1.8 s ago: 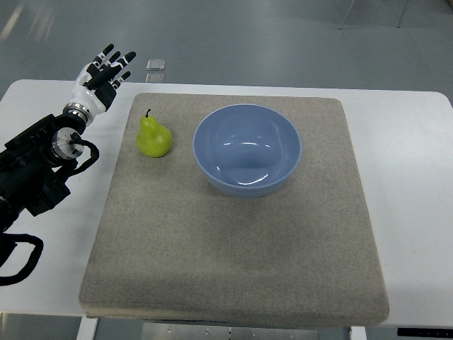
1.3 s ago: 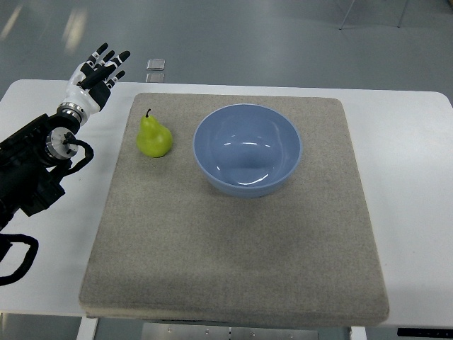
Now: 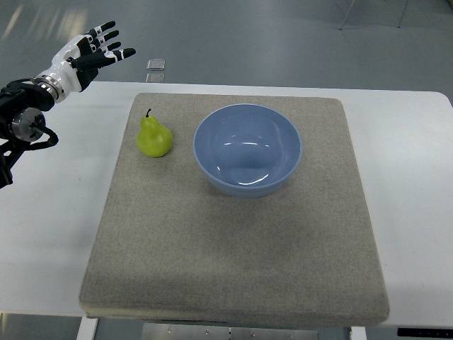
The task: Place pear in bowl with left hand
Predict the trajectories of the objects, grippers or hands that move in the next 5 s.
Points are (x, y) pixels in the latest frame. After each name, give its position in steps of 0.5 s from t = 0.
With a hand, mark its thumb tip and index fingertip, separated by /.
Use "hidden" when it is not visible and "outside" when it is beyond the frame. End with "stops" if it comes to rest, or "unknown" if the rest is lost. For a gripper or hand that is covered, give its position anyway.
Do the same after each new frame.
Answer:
green pear: (154, 137) (154, 137) (154, 137) (154, 137) (154, 137) (154, 137) (154, 138) (153, 138) (156, 128) (167, 111) (203, 99)
black and white robot hand: (134, 51)/(114, 23) (136, 88)/(136, 47) (132, 115)/(153, 69) (130, 136)/(167, 88) (133, 142)/(170, 97) (136, 148)/(174, 107) (140, 152)/(176, 115) (143, 155)/(175, 124) (148, 147)/(175, 121) (160, 132)/(186, 104) (195, 122)/(225, 92)

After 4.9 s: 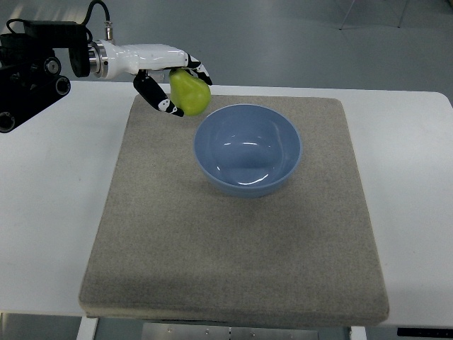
green pear: (189, 91) (242, 120) (249, 135) (248, 143) (251, 150) stops
black and white robot hand: (182, 115)/(211, 84) (230, 143)/(265, 114) (238, 155)/(272, 130) (235, 162)/(273, 134) (232, 167)/(277, 133) (235, 146)/(283, 102) (211, 103)/(246, 46) (182, 73)/(190, 12) (164, 72)/(150, 13) (160, 74)/(133, 34) (155, 61)/(132, 40)

